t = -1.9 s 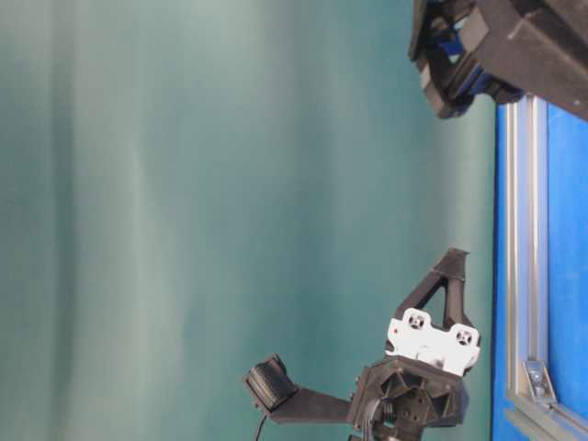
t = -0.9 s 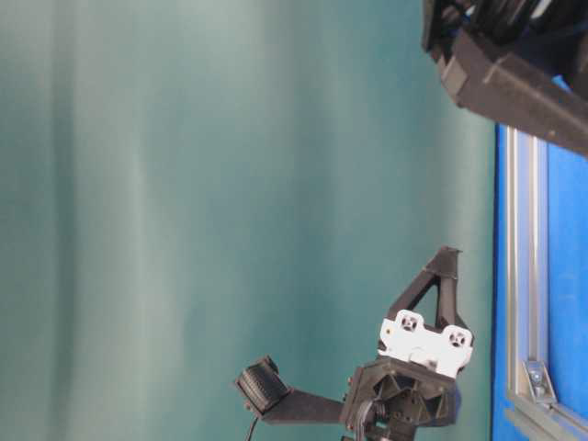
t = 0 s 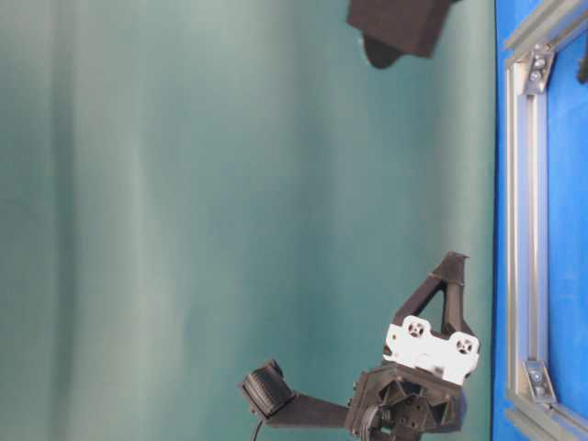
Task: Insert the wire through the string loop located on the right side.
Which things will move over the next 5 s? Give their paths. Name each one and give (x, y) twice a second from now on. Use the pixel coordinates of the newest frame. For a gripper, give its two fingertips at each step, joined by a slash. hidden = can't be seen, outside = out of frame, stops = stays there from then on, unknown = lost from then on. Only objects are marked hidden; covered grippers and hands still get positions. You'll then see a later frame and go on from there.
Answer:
left gripper: (459, 254)/(459, 254) (462, 257)/(462, 257) (463, 258)/(463, 258) (464, 259)/(464, 259) (465, 259)/(465, 259) stops

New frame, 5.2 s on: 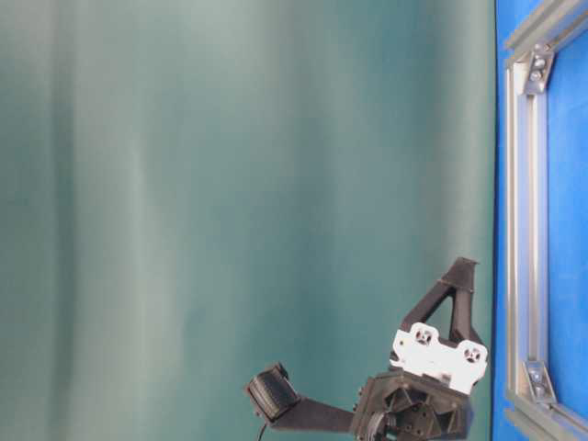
left gripper: (469, 260)/(469, 260) (469, 260)/(469, 260) (469, 260)/(469, 260) (469, 260)/(469, 260) (469, 260)/(469, 260) (469, 260)/(469, 260) (469, 260)/(469, 260) (469, 260)/(469, 260) (469, 260)/(469, 260) (469, 259)/(469, 259) (483, 248)/(483, 248)

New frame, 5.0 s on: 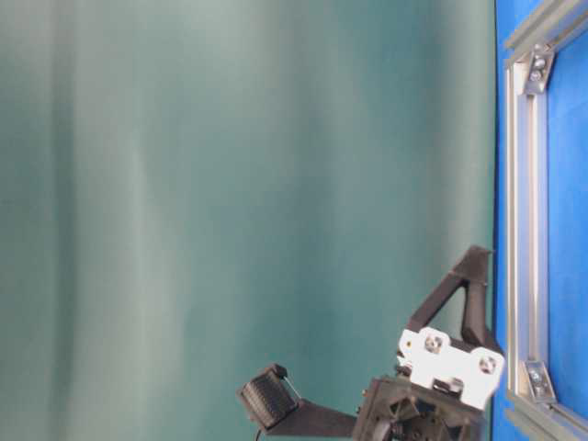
left gripper: (483, 248)/(483, 248) (567, 248)/(567, 248) (577, 236)/(577, 236) outside outside outside outside outside outside outside outside

